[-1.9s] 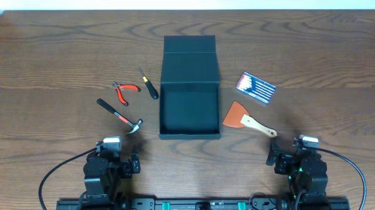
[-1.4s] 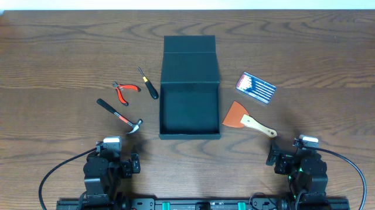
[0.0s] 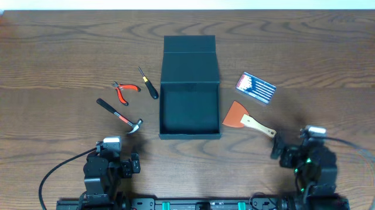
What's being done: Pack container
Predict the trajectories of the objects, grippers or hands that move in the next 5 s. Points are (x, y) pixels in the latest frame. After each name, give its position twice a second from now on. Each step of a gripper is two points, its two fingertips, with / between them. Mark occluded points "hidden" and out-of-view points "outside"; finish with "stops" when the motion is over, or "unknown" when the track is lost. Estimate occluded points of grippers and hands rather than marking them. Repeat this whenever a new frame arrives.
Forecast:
orange scraper with wooden handle: (247, 120) (247, 120) (247, 120) (247, 120) (247, 120) (245, 122) (242, 122) (241, 122) (241, 122) (241, 122) (242, 104)
robot's right gripper: (277, 134)/(308, 139) (273, 101)/(306, 97) (249, 105)/(276, 95) (243, 120)/(262, 104) (240, 136)/(259, 120) (246, 134)/(258, 126) (251, 131)/(253, 130) (247, 133)/(255, 128) (248, 131)/(252, 129) (250, 133)/(252, 132) (251, 115)/(253, 113)

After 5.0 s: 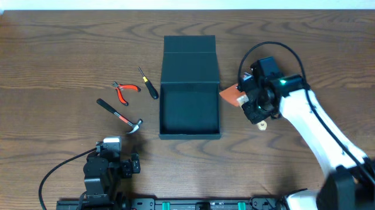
orange scraper with wooden handle: (242, 104) (221, 103) (201, 102) (180, 101) (180, 102) (180, 103) (180, 102) (181, 103) (181, 103) (182, 103) (184, 106)
robot's right gripper: (251, 115)/(253, 113) (236, 101)/(239, 99) (197, 103)/(199, 100) (190, 113)/(192, 110) (187, 118)/(196, 109) (187, 118)/(196, 109) (186, 112)/(191, 107) (190, 116)/(194, 112) (188, 120)/(199, 109) (190, 117)/(193, 113) (195, 118)/(198, 115)

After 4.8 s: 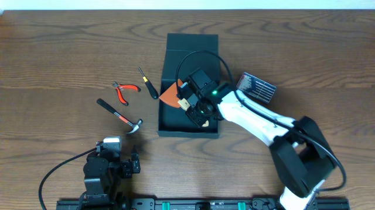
orange scraper with wooden handle: (183, 103) (187, 111) (190, 115) stops
blue precision screwdriver case: (256, 88) (256, 88) (256, 88) (256, 88) (256, 88) (256, 88) (256, 88) (256, 88) (255, 90) (247, 96) (243, 97)
robot's right gripper: (192, 117)/(195, 114) (194, 124)/(204, 114) (189, 120)/(209, 102) (251, 86)/(281, 68) (255, 93)/(275, 78) (250, 98)/(267, 82) (252, 94)/(267, 77) (251, 100)/(266, 82) (251, 100)/(265, 85) (241, 104)/(256, 93) (236, 104)/(250, 95)

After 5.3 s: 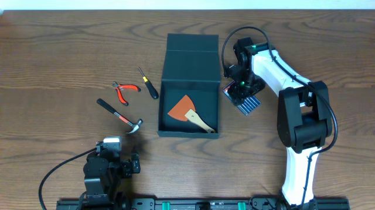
blue precision screwdriver case: (241, 98) (243, 99) (244, 98) (245, 86) (221, 86) (187, 101) (188, 110) stops
robot's right gripper: (236, 104)/(250, 95) (237, 106)/(251, 97) (238, 106)/(252, 97) (241, 91)/(256, 81) (214, 92)/(228, 77) (185, 107)/(196, 89) (186, 121)/(195, 107) (182, 124)/(196, 103) (188, 111)/(206, 84) (245, 157)/(272, 129) (260, 169)/(289, 142)

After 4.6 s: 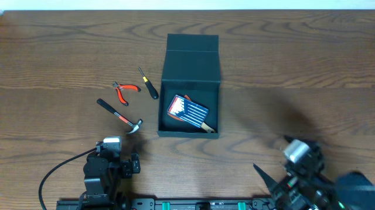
small claw hammer: (120, 116) (120, 116) (120, 116) (120, 116) (120, 116) (120, 116) (120, 116) (120, 116) (120, 115) (118, 111) (137, 99)
robot's left gripper: (104, 147)/(134, 147) (104, 147)/(134, 147) (105, 149)/(135, 150) (97, 104)/(131, 103) (106, 111)/(129, 92) (117, 121)/(132, 98) (121, 132)/(134, 112) (124, 132)/(131, 120) (127, 125)/(128, 124) (125, 115)/(126, 115) (147, 93)/(147, 92)
robot's right gripper: (254, 165)/(282, 137) (261, 172)/(289, 145) (262, 178)/(289, 152) stops

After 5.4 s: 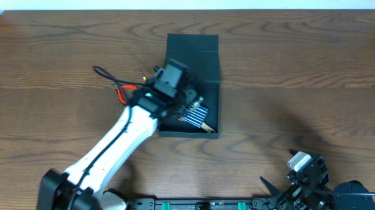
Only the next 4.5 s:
small claw hammer: (179, 95) (189, 107) (194, 107) stops
robot's left gripper: (194, 98)/(195, 98) (203, 114)/(203, 114) (202, 122)/(207, 113) (157, 98)/(167, 74) (103, 99)/(117, 77) (111, 113)/(125, 99) (111, 102)/(125, 89) (113, 106)/(124, 96) (117, 104)/(121, 101) (119, 102)/(119, 102)

